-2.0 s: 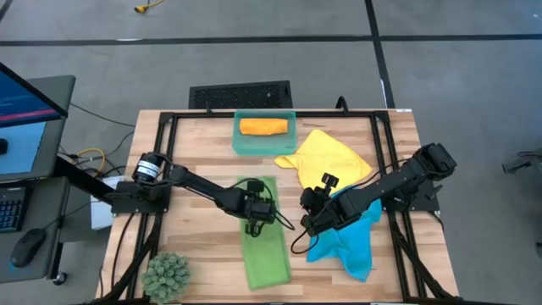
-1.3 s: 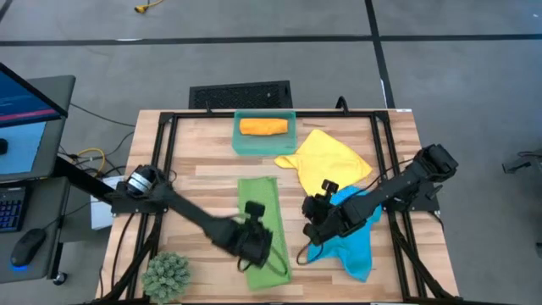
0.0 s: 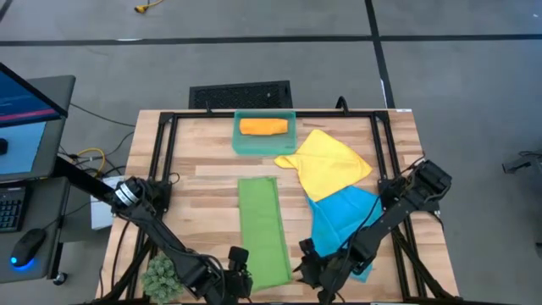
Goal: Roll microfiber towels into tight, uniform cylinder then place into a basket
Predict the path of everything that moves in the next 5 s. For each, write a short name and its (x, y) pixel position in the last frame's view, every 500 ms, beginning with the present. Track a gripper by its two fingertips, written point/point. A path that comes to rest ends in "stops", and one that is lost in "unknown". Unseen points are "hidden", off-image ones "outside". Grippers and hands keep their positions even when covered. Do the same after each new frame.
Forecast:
green microfiber towel: (263, 232) (263, 232) (263, 232) (263, 232) (263, 232) (264, 235) (264, 238) (267, 242) (270, 251) (269, 238) (269, 234)
robot's left gripper: (251, 275)/(248, 288) (256, 285)/(253, 297) (253, 283)/(251, 294) (253, 282)/(251, 294) (253, 281)/(252, 292) (254, 283)/(254, 287) (256, 292)/(256, 292) (257, 290)/(257, 290) (253, 293)/(253, 293) (249, 244)/(249, 244) (253, 220)/(253, 220)
robot's right gripper: (296, 282)/(292, 273) (296, 292)/(288, 278) (291, 291)/(284, 278) (290, 288)/(283, 275) (286, 280)/(282, 271) (285, 276)/(284, 274) (288, 285)/(288, 284) (287, 285)/(287, 285) (288, 295)/(288, 294) (285, 241)/(285, 241) (288, 223)/(288, 222)

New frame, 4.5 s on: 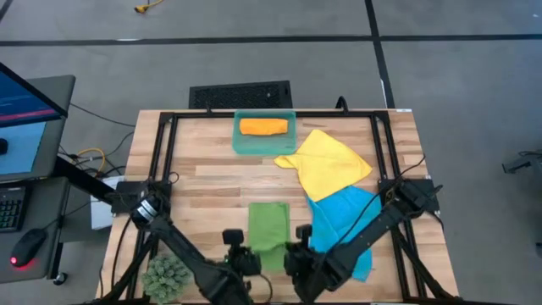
green microfiber towel: (269, 238) (269, 234) (269, 230) (270, 229) (270, 228) (270, 228) (270, 228) (270, 228) (270, 228) (270, 226) (270, 231)
robot's left gripper: (250, 248)/(250, 248) (252, 221)/(252, 221) (250, 209)/(250, 209) (252, 207)/(252, 208) (250, 206)/(253, 213) (243, 214)/(246, 222) (248, 256)/(248, 266) (251, 252)/(251, 261) (249, 243)/(249, 252) (250, 243)/(251, 251) (250, 249)/(250, 250)
robot's right gripper: (285, 244)/(285, 244) (288, 223)/(288, 223) (286, 215)/(286, 215) (286, 214)/(286, 213) (286, 215)/(286, 209) (302, 216)/(303, 206) (314, 253)/(314, 246) (294, 259)/(293, 249) (286, 256)/(283, 242) (286, 256)/(283, 242) (285, 252)/(284, 247)

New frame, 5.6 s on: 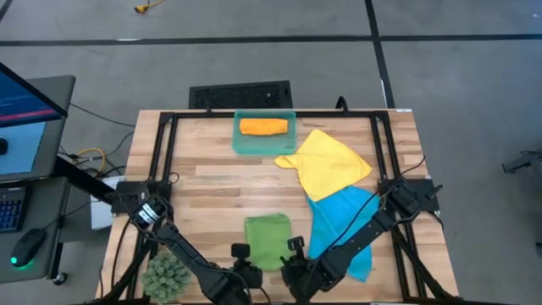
green microfiber towel: (268, 242) (271, 243) (272, 245) (273, 245) (272, 243) (268, 239) (263, 236) (261, 232) (258, 228) (254, 225) (249, 224)
robot's left gripper: (253, 268)/(253, 268) (250, 268)/(250, 268) (248, 265)/(247, 272) (256, 242)/(256, 247) (254, 246)/(254, 249) (253, 254)/(253, 254) (252, 256)/(252, 256) (239, 229)/(239, 230) (244, 234)/(244, 234) stops
robot's right gripper: (287, 265)/(287, 264) (289, 266)/(289, 265) (290, 266)/(290, 265) (291, 267)/(291, 266) (292, 260)/(292, 260) (286, 237)/(286, 237) (283, 230)/(283, 230) (280, 226)/(280, 226) (274, 219)/(274, 219) (260, 213)/(261, 212) (250, 213)/(250, 213)

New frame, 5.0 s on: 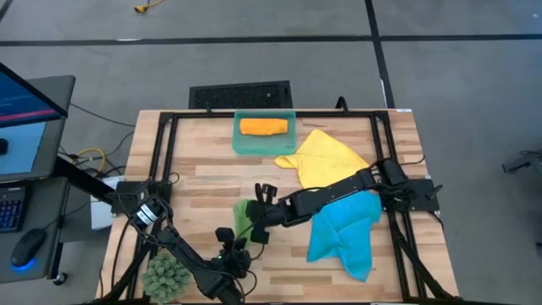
robot's left gripper: (246, 237)/(246, 238) (223, 228)/(224, 229) (229, 231)/(229, 231) (224, 246)/(224, 246) (228, 234)/(228, 234) (230, 220)/(230, 220) (232, 220)/(232, 220) (237, 224)/(237, 224) (245, 222)/(245, 222) (253, 220)/(253, 220) (247, 231)/(247, 231)
robot's right gripper: (250, 213)/(250, 213) (249, 212)/(249, 211) (248, 213)/(248, 213) (249, 213)/(250, 212) (249, 213)/(250, 212) (246, 208)/(246, 208) (245, 203)/(245, 203) (251, 204)/(251, 204) (245, 205)/(245, 204) (255, 203)/(255, 202) (264, 206)/(264, 205)

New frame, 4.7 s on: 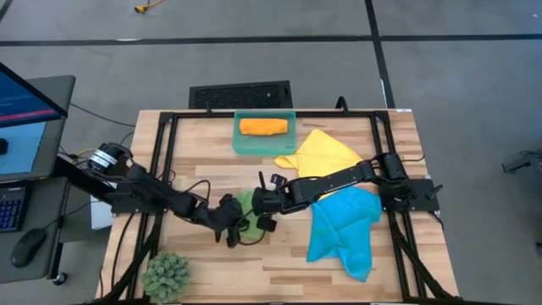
green microfiber towel: (247, 215) (247, 215) (247, 215) (248, 215) (248, 215) (248, 216) (248, 214) (247, 212) (250, 206) (254, 199) (257, 198)
robot's left gripper: (251, 224)/(251, 224) (247, 232)/(247, 232) (249, 230)/(250, 236) (247, 221)/(251, 229) (252, 226)/(256, 234) (255, 231)/(255, 232) (247, 246)/(247, 246) (233, 226)/(233, 226) (234, 205)/(234, 205) (236, 198)/(236, 198) (242, 195)/(242, 195)
robot's right gripper: (262, 203)/(262, 202) (264, 206)/(264, 205) (263, 206)/(263, 205) (262, 205)/(262, 205) (262, 205)/(262, 204) (264, 209)/(264, 208) (272, 228)/(272, 227) (263, 208)/(263, 208) (267, 194)/(268, 194) (270, 190)/(271, 190) (274, 193)/(274, 193)

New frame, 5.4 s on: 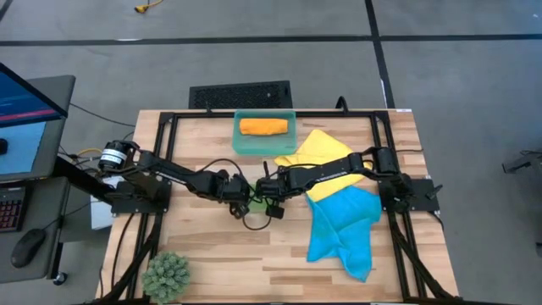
robot's left gripper: (239, 194)/(241, 198) (227, 190)/(230, 198) (246, 197)/(248, 206) (250, 194)/(251, 202) (250, 197)/(251, 205) stops
robot's right gripper: (274, 195)/(274, 194) (275, 195)/(275, 194) (276, 195)/(276, 194) (277, 198)/(277, 197) (280, 198)/(280, 197) (281, 204)/(282, 200) (290, 201)/(291, 194) (278, 228)/(277, 220) (276, 220)/(275, 208) (278, 214)/(278, 200) (279, 213)/(278, 199)

